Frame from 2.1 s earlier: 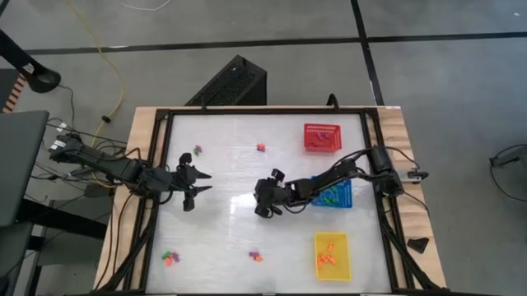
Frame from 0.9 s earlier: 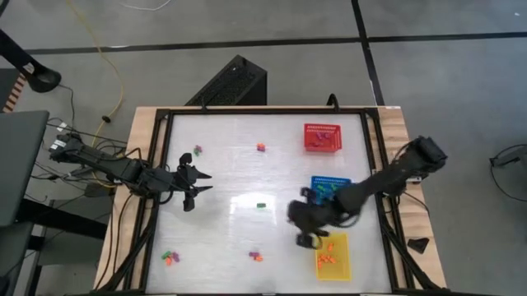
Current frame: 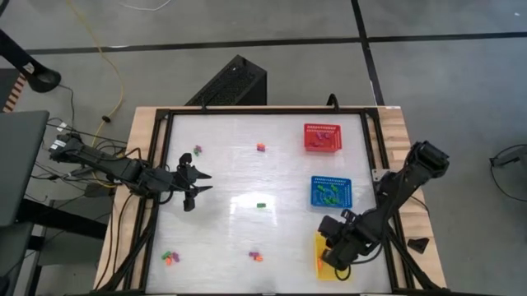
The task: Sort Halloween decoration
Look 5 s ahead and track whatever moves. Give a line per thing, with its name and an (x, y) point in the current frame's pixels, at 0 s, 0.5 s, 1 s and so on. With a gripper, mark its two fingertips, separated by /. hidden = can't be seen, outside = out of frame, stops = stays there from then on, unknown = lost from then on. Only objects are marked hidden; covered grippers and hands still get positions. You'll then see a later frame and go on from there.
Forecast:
green Halloween decoration: (166, 255) (166, 255) (166, 255) (166, 255) (166, 255) hidden hidden hidden hidden hidden (203, 218)
robot's left gripper: (212, 178)/(213, 186) (212, 178)/(213, 186) (210, 186)/(210, 194) (206, 198)/(205, 206) (181, 252)/(177, 258) (179, 261)/(177, 268) (167, 250)/(166, 256) (168, 251)/(167, 257) (165, 252)/(164, 256) (175, 238)/(174, 239) (202, 218)/(202, 219)
robot's right gripper: (327, 239)/(330, 234) (294, 246)/(294, 237) (243, 251)/(241, 241) (213, 239)/(211, 230) (218, 238)/(216, 230) (220, 241)/(218, 232) (222, 241)/(220, 233) (224, 241)/(222, 233) (224, 241)/(222, 232) (221, 241)/(219, 233) (220, 240)/(218, 231)

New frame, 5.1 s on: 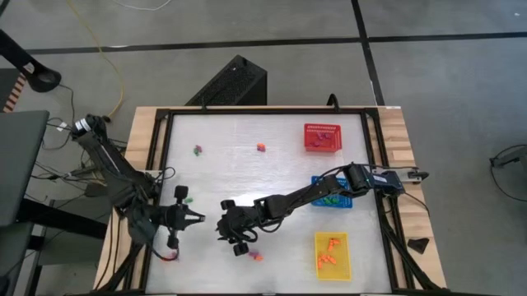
green Halloween decoration: (203, 218) (207, 218) (210, 218) (208, 214) (207, 212) (207, 213) (209, 210) (211, 207) (213, 205) stops
robot's left gripper: (205, 219)/(204, 220) (211, 223)/(211, 224) (213, 219)/(213, 220) (210, 215)/(210, 216) (210, 211)/(210, 213) (209, 214)/(209, 215) (212, 209)/(212, 211) (213, 212)/(212, 213) (216, 207)/(215, 208) (216, 206)/(216, 208) (216, 201)/(216, 203)
robot's right gripper: (218, 240)/(216, 231) (216, 237)/(215, 228) (209, 225)/(208, 216) (218, 217)/(218, 209) (223, 229)/(221, 220) (220, 228)/(217, 221) (217, 223)/(210, 211) (215, 220)/(208, 208) (213, 215)/(206, 202) (211, 209)/(205, 196) (211, 206)/(206, 193)

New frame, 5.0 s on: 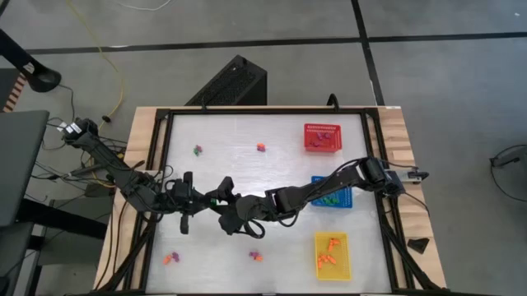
green Halloween decoration: (213, 201) (212, 199) (212, 199) (212, 198) (211, 198) (210, 197) (211, 197) (215, 183) hidden hidden hidden
robot's left gripper: (216, 201)/(216, 203) (216, 198)/(216, 200) (216, 198)/(216, 199) (216, 197)/(216, 198) (216, 196)/(216, 200) (212, 190)/(212, 201) (205, 182)/(204, 192) (203, 178)/(204, 188) (206, 182)/(208, 192) stops
robot's right gripper: (211, 206)/(206, 193) (211, 204)/(207, 191) (211, 204)/(207, 191) (210, 202)/(207, 193) (211, 201)/(208, 193) (211, 199)/(209, 192) (212, 202)/(210, 197) (215, 190)/(213, 185) (242, 150)/(240, 144) (291, 135)/(291, 129) (315, 135)/(317, 130)

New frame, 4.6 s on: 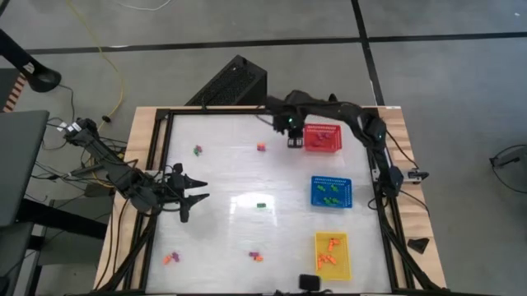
robot's left gripper: (208, 185)/(210, 194) (209, 185)/(211, 194) (212, 183)/(214, 193) (221, 186)/(221, 196) (221, 188)/(221, 198) (222, 200)/(221, 210) (209, 178)/(212, 186) (202, 235)/(200, 244) (172, 258)/(172, 268) (172, 249)/(172, 259) (174, 249)/(172, 259)
robot's right gripper: (297, 136)/(298, 130) (316, 139)/(319, 134) (337, 184)/(340, 179) (336, 198)/(340, 191) (335, 198)/(340, 188) (314, 210)/(318, 199) (279, 207)/(282, 193) (262, 208)/(263, 193) (260, 215)/(260, 200) (261, 218)/(261, 203) (262, 219)/(261, 204)

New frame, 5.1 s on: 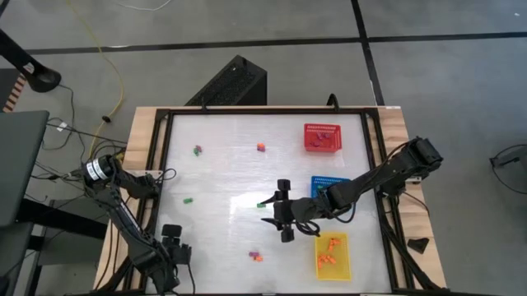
purple Halloween decoration: hidden hidden hidden (220, 229) (239, 214) (250, 206) (252, 202) (252, 197) (253, 195) hidden hidden
robot's left gripper: (176, 249)/(174, 259) (179, 255)/(175, 265) (176, 252)/(176, 253) (221, 228)/(221, 229) (246, 208)/(245, 209) (253, 204)/(253, 204) (254, 200)/(254, 201) (253, 197)/(253, 198) (255, 190)/(254, 200) (244, 185)/(243, 199) (235, 183)/(235, 197)
robot's right gripper: (262, 219)/(261, 204) (262, 220)/(261, 204) (262, 219)/(262, 203) (288, 218)/(289, 203) (286, 213)/(288, 199) (257, 215)/(258, 200) (250, 211)/(250, 197) (249, 201)/(250, 195) (251, 198)/(251, 197) (282, 166)/(283, 165) (313, 142)/(315, 140)

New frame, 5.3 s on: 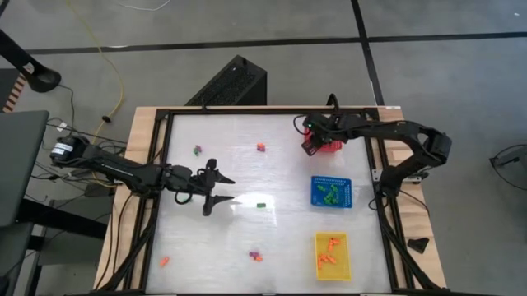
green Halloween decoration: (188, 201) (188, 201) (188, 201) hidden hidden hidden hidden hidden hidden hidden (229, 225)
robot's left gripper: (235, 183)/(234, 197) (231, 183)/(230, 196) (225, 190)/(222, 204) (220, 189)/(219, 202) (198, 188)/(201, 199) (188, 192)/(190, 201) (184, 199)/(186, 208) (190, 196)/(191, 206) (189, 204)/(189, 208) (206, 214)/(206, 215) (230, 229)/(229, 230)
robot's right gripper: (313, 140)/(319, 136) (285, 149)/(292, 142) (263, 202)/(265, 192) (247, 211)/(248, 200) (241, 188)/(244, 178) (241, 190)/(244, 180) (243, 193)/(245, 182) (243, 193)/(245, 183) (243, 194)/(245, 184) (255, 195)/(257, 184) (252, 221)/(249, 208)

